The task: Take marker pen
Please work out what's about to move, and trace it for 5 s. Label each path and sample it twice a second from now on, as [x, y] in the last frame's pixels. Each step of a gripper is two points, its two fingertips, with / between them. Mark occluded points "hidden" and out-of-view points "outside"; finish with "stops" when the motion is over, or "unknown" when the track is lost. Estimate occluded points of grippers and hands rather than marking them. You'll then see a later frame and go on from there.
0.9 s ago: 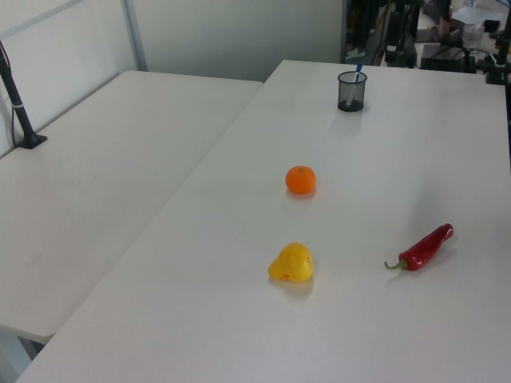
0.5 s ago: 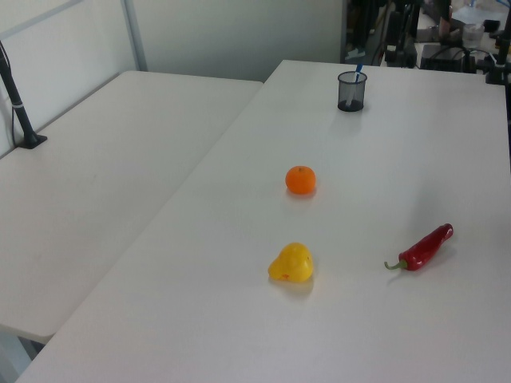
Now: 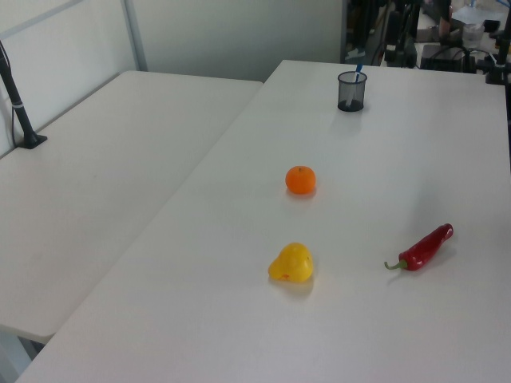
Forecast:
blue and white marker pen: [354, 85] [354, 85] [354, 85] [354, 85] [354, 85] [354, 85] [355, 86] [359, 86] [359, 72] [363, 32] [365, 13]
black mesh pen holder: [351, 92] [351, 92] [351, 92] [351, 92] [351, 92] [351, 92] [352, 92] [363, 93] stops
gripper: [397, 50]/[388, 61] [399, 26]/[381, 35] [393, 21]/[369, 26] [384, 30]/[358, 30] [379, 55]/[354, 51] [371, 75]/[353, 73] [366, 71]/[353, 69] [361, 68]/[356, 68] [361, 55]/[356, 54] [367, 8]/[362, 7] outside

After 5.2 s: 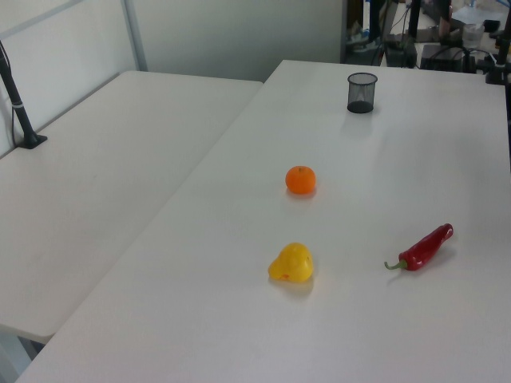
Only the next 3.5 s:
blue and white marker pen: [366, 11] [382, 53] [397, 112] [395, 161] [378, 188] [369, 196] stops
gripper: outside [364, 33]/[359, 33] [369, 104]/[367, 107] [365, 160]/[364, 163] [347, 180]/[346, 184] [343, 182]/[340, 191] [353, 137]/[345, 153] [391, 71]/[381, 83]

